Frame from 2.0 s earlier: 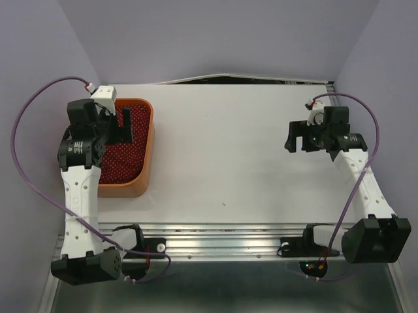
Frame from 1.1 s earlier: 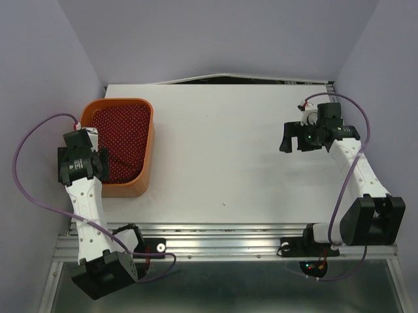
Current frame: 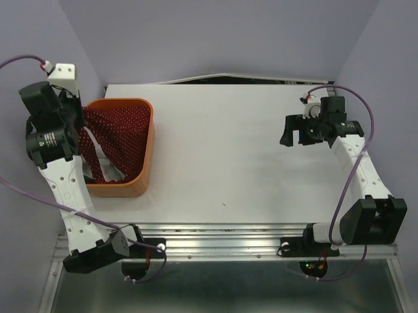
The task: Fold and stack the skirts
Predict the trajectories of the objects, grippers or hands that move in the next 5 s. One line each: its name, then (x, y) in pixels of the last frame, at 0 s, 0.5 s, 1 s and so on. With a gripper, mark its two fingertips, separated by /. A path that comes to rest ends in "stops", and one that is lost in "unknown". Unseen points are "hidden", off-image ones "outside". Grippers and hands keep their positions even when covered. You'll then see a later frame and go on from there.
red polka-dot skirt: (111, 138) (114, 95) (221, 85) (250, 152) (248, 166) (248, 170) (248, 170) (248, 170) (245, 164) (239, 149) (233, 134)
robot's left gripper: (76, 111)/(76, 111) (114, 24)/(114, 24) outside (249, 96)/(249, 96) (267, 136)/(270, 139) (211, 108)/(226, 119) (202, 146)/(214, 148) (206, 153)/(216, 153) (210, 152)/(219, 152) (212, 148)/(212, 148) (198, 107)/(198, 107)
robot's right gripper: (281, 141)/(300, 139) (284, 125)/(304, 124) (299, 119)/(320, 120) (317, 115)/(339, 116) (305, 125)/(323, 126) (292, 127)/(303, 127) (262, 150)/(267, 135) (264, 177)/(261, 161) (259, 175)/(255, 163) (256, 153)/(256, 153) (286, 103)/(286, 103)

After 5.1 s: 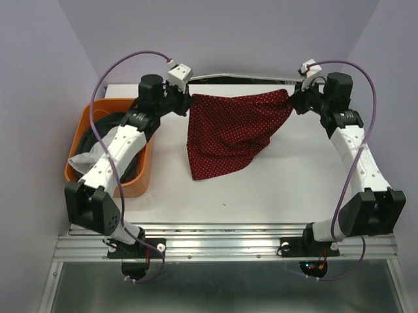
red polka-dot skirt: (231, 130) (245, 141) (252, 161) (246, 164) (246, 164) (247, 161) (247, 159) (248, 156) stops
robot's left gripper: (194, 100)/(194, 100) (184, 119)/(184, 119) (200, 116)/(200, 116) (193, 92)/(210, 96) (187, 127)/(200, 129) (208, 106)/(218, 111) (218, 134)/(228, 141) (198, 125)/(211, 129) (197, 107)/(210, 110) (201, 116)/(206, 117) (192, 123)/(192, 123)
robot's right gripper: (291, 97)/(291, 97) (320, 99)/(320, 99) (302, 108)/(302, 108) (286, 105)/(305, 104) (280, 117)/(292, 115) (293, 134)/(304, 133) (277, 122)/(280, 122) (269, 104)/(279, 107) (288, 128)/(296, 127) (293, 141)/(296, 140) (293, 137)/(293, 137)

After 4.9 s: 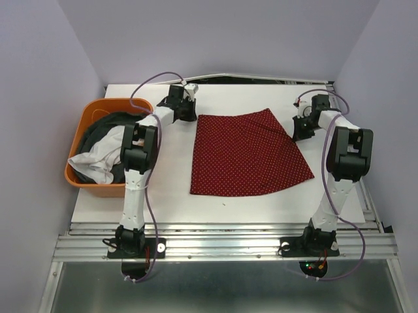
red polka-dot skirt: (246, 156) (247, 147) (248, 138) (247, 138) (245, 151) (246, 153) (246, 153) (246, 153) (247, 154) (240, 158) (232, 163)
robot's left gripper: (196, 119)/(196, 119) (189, 141)/(189, 141) (194, 101)/(202, 103) (194, 121)/(195, 121) (190, 158)/(194, 158) (183, 141)/(190, 151) (185, 151)/(186, 163) (191, 163)/(186, 175) (194, 168)/(193, 170) (188, 167)/(188, 167) (178, 168)/(178, 168)
robot's right gripper: (294, 141)/(294, 141) (284, 114)/(284, 114) (268, 112)/(282, 106) (260, 129)/(270, 123) (263, 159)/(269, 151) (267, 205)/(269, 195) (265, 209)/(266, 199) (269, 214)/(270, 204) (270, 210)/(270, 210) (267, 209)/(267, 209) (261, 202)/(261, 202)

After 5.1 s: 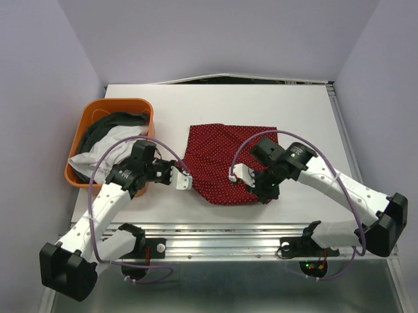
red polka-dot skirt: (231, 164) (234, 158) (234, 154) (233, 151) (233, 151) (233, 150) (235, 145) (238, 142) (239, 136) (241, 150) (245, 160)
robot's left gripper: (178, 169)/(178, 169) (178, 152)/(178, 152) (186, 130)/(186, 130) (188, 125)/(190, 126) (181, 127)/(190, 133) (183, 129)/(191, 134) (195, 111)/(202, 116) (198, 122)/(204, 129) (199, 125)/(199, 125) (203, 160)/(203, 160) (212, 172)/(219, 171)
robot's right gripper: (261, 200)/(261, 200) (276, 163)/(276, 163) (277, 134)/(277, 134) (271, 132)/(272, 128) (272, 128)/(276, 121) (268, 132)/(269, 130) (269, 123)/(269, 123) (270, 118)/(270, 118) (265, 109)/(278, 102) (279, 93)/(298, 84) (270, 127)/(287, 118)

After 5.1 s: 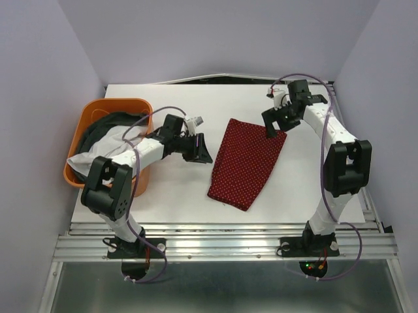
red polka-dot skirt: (246, 162) (246, 162) (246, 162) (245, 162) (240, 161) (239, 158) (239, 155) (240, 155) (241, 156) (240, 161) (242, 170)
robot's left gripper: (207, 162)/(213, 161) (215, 171)/(221, 172) (215, 175)/(219, 176) (217, 178)/(217, 178) (212, 171)/(212, 171) (199, 153)/(207, 158) (221, 189)/(219, 203) (225, 189)/(224, 194) (228, 193)/(228, 193) (228, 200)/(228, 200) (236, 200)/(236, 200)
robot's right gripper: (267, 136)/(282, 129) (261, 151)/(274, 147) (261, 153)/(274, 149) (261, 153)/(274, 150) (261, 159)/(274, 155) (261, 158)/(272, 154) (260, 152)/(273, 148) (255, 149)/(266, 146) (252, 157)/(262, 155) (252, 148)/(262, 144) (249, 135)/(261, 130)

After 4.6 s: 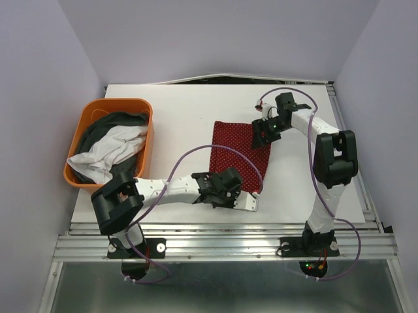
red polka-dot skirt: (240, 162) (243, 173) (243, 174) (241, 174) (239, 173) (238, 171) (238, 169) stops
robot's left gripper: (228, 201)/(228, 201) (236, 203)/(236, 203) (240, 200)/(240, 200) (243, 181)/(243, 181) (238, 163)/(238, 163) (234, 152)/(234, 152) (235, 149)/(235, 149) (233, 150)/(233, 150) (227, 131)/(230, 143) (226, 137)/(230, 141) (227, 154)/(231, 155)
robot's right gripper: (252, 148)/(262, 144) (247, 133)/(259, 128) (243, 142)/(245, 140) (237, 157)/(238, 157) (235, 161)/(236, 161) (234, 157)/(235, 156) (234, 155)/(236, 154) (234, 146)/(240, 143) (254, 121)/(265, 118) (253, 128)/(257, 126) (245, 158)/(248, 158)

